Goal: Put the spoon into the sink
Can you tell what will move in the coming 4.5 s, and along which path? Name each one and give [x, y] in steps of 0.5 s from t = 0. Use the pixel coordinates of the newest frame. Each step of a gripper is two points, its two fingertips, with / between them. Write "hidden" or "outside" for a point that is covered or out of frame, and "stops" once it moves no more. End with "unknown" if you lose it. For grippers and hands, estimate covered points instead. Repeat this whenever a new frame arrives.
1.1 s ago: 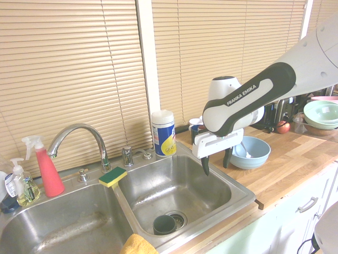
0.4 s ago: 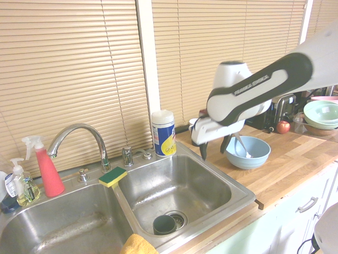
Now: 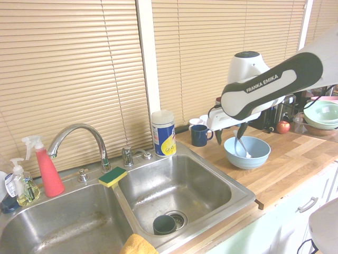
metal spoon: [243, 147] [243, 147] [243, 148] [244, 149] [244, 150] [244, 150] [243, 145] [235, 132] [199, 138] [193, 179]
robot gripper: [220, 144]/[238, 139] [226, 145]/[243, 140] [230, 147]/[247, 141] [236, 149]/[247, 145] [242, 150]/[246, 149] [243, 151]/[245, 150] [241, 142]/[244, 142] [233, 127]/[236, 127] [196, 132]/[199, 131] [189, 176]/[191, 174]

